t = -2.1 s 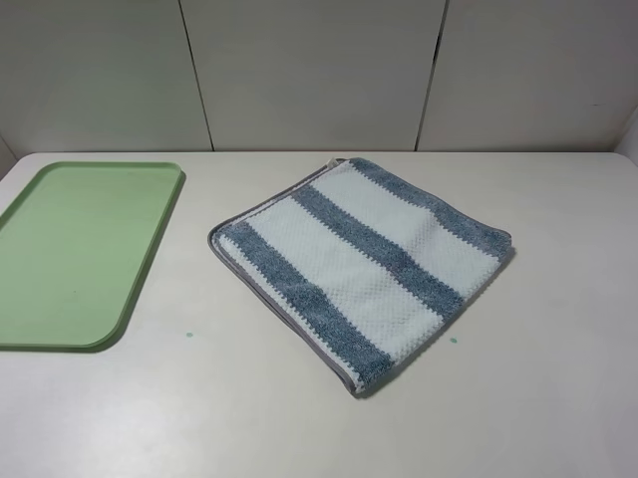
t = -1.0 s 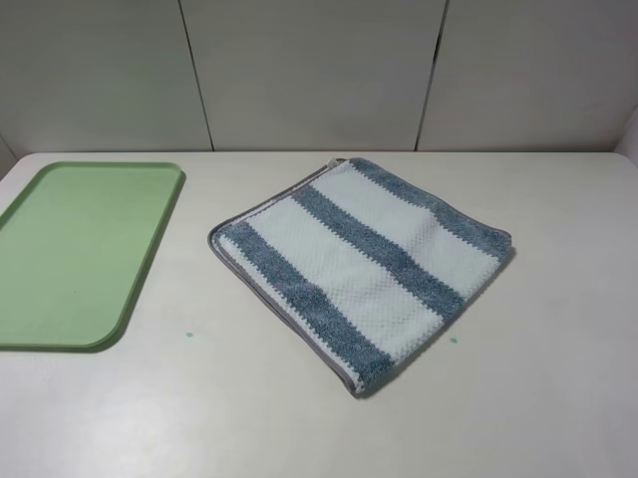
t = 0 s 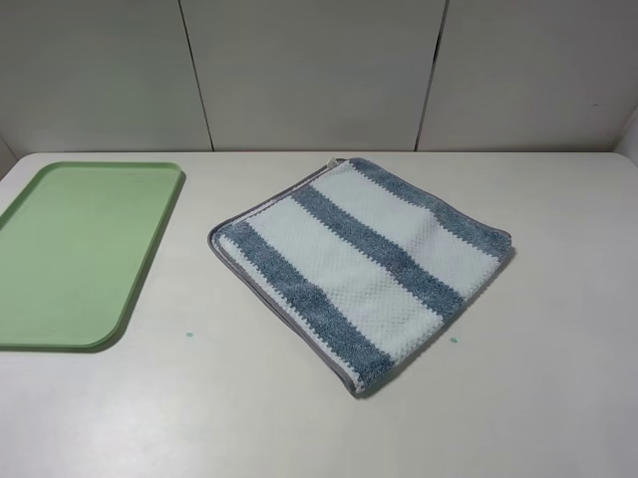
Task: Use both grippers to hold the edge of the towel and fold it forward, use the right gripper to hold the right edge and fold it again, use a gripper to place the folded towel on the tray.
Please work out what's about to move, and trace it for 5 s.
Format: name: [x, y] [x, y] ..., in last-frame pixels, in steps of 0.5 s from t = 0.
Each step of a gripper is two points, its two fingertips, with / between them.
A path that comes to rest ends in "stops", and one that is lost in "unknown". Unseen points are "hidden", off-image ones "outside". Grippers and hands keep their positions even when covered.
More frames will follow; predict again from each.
left gripper: outside outside outside [182, 237]/[156, 218] [327, 342]/[290, 308] [372, 396]/[330, 351] [382, 417]/[338, 366] [385, 420]/[340, 368] [392, 418]/[346, 365] [400, 416]/[353, 364] [399, 415]/[350, 363]
right gripper: outside outside outside [584, 140]/[636, 162] [516, 178]/[604, 196] [484, 201]/[565, 220] [462, 221]/[537, 240] [454, 242]/[529, 258] [452, 253]/[524, 269] [448, 261]/[518, 276] [446, 261]/[516, 275]

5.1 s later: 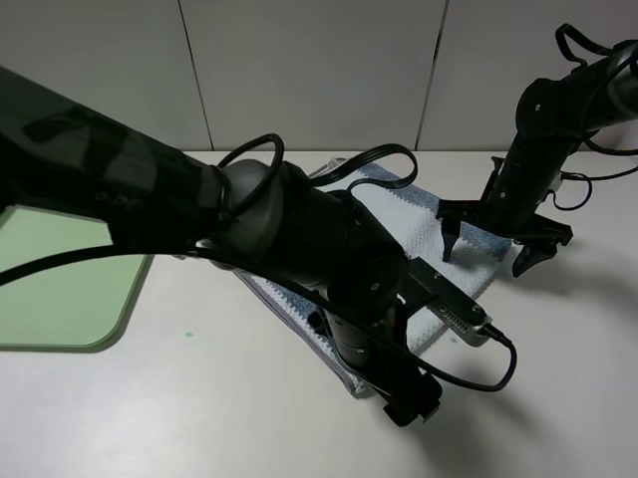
blue and white striped towel: [360, 262] [360, 262] [358, 264] [357, 267] [356, 268] [356, 268] [357, 269] [367, 272] [385, 285] [412, 291] [431, 292]
left gripper: [399, 414]/[349, 363] [385, 411]/[346, 367] [378, 403]/[352, 374] [370, 395]/[357, 381] [365, 389]/[359, 383] [362, 386]/[356, 379] [360, 382]/[354, 376] [369, 381]/[363, 375] [398, 413]/[391, 405] [435, 403]/[427, 395] [443, 395]/[435, 387]
right gripper: [446, 261]/[515, 275] [444, 259]/[513, 274] [455, 261]/[500, 269] [467, 262]/[486, 265] [475, 258]/[482, 258] [481, 247]/[488, 247] [486, 236]/[493, 237] [509, 223]/[517, 224] [533, 221]/[542, 221] [567, 224]/[576, 224] [589, 211]/[598, 210]

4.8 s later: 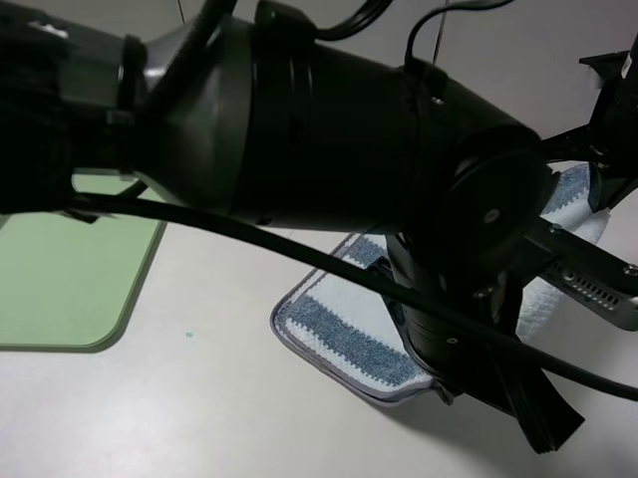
blue and white striped towel: [433, 291] [427, 294] [419, 293] [409, 289] [398, 285] [393, 283] [389, 282] [387, 282] [383, 283] [379, 285] [375, 286]
left gripper: [451, 396]/[443, 388] [426, 392]/[418, 385] [399, 370]/[391, 362] [379, 352]/[372, 345] [359, 335]/[352, 328] [340, 320]/[333, 313] [326, 311]/[315, 301] [333, 314]/[303, 293] [294, 275]/[263, 256] [245, 224]/[214, 210] [195, 174]/[166, 165]
right gripper: [593, 209]/[602, 209] [580, 214]/[589, 213] [554, 209]/[562, 208] [518, 192]/[526, 191] [477, 173]/[485, 172] [463, 181]/[470, 179] [447, 186]/[461, 185] [430, 187]/[470, 187] [431, 173]/[485, 169] [436, 156]/[502, 147] [440, 139]/[519, 125]

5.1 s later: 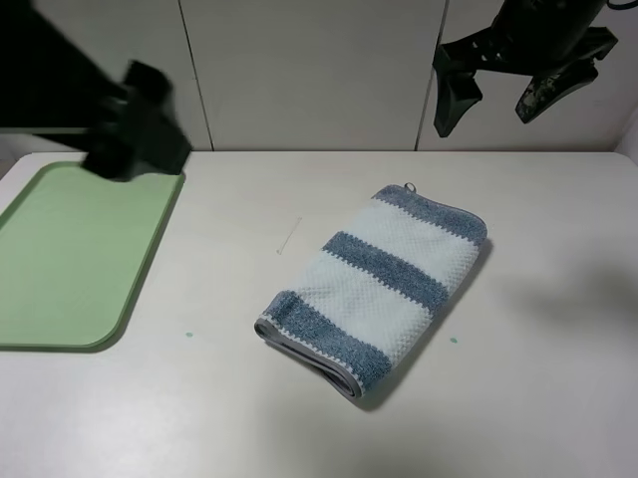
right gripper: [442, 134]/[523, 119] [444, 128]/[526, 111] [447, 121]/[528, 102] [450, 123]/[531, 106] [441, 142]/[507, 114] [427, 181]/[472, 139] [419, 216]/[455, 177] [426, 218]/[459, 184] [433, 224]/[464, 195] [435, 238]/[460, 213] [435, 237]/[450, 221]

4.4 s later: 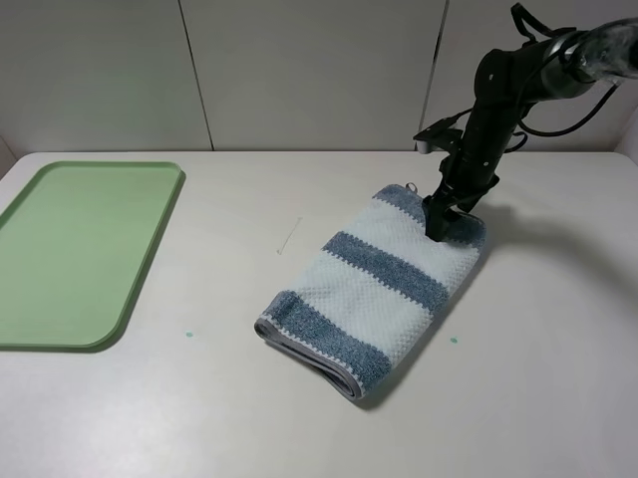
blue and white striped towel: [374, 287] [375, 286] [376, 285] [396, 266] [421, 234] [433, 209] [442, 189] [435, 200] [429, 212] [422, 223] [420, 228]
right gripper: [435, 238]/[463, 211] [435, 237]/[453, 219] [436, 236]/[443, 227] [454, 215]/[461, 206] [471, 177]/[477, 168] [480, 150]/[486, 141] [484, 130]/[490, 121] [463, 150]/[469, 141] [442, 171]/[447, 162] [427, 194]/[432, 185] [418, 208]/[434, 189]

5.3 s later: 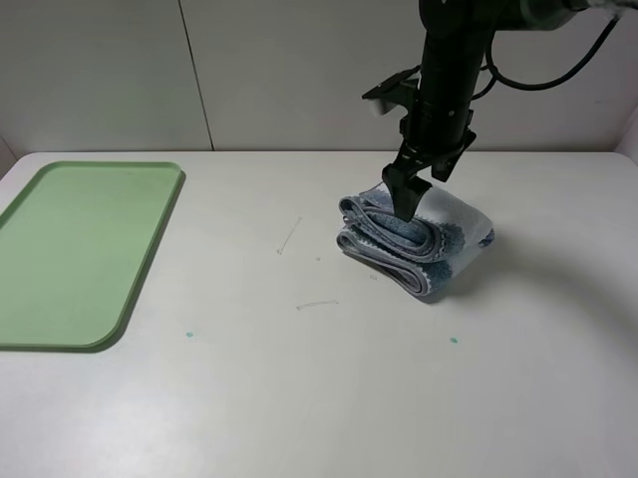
right gripper: [404, 219]/[440, 179] [442, 163]/[486, 126] [516, 152]/[563, 127] outside outside outside outside outside outside outside outside

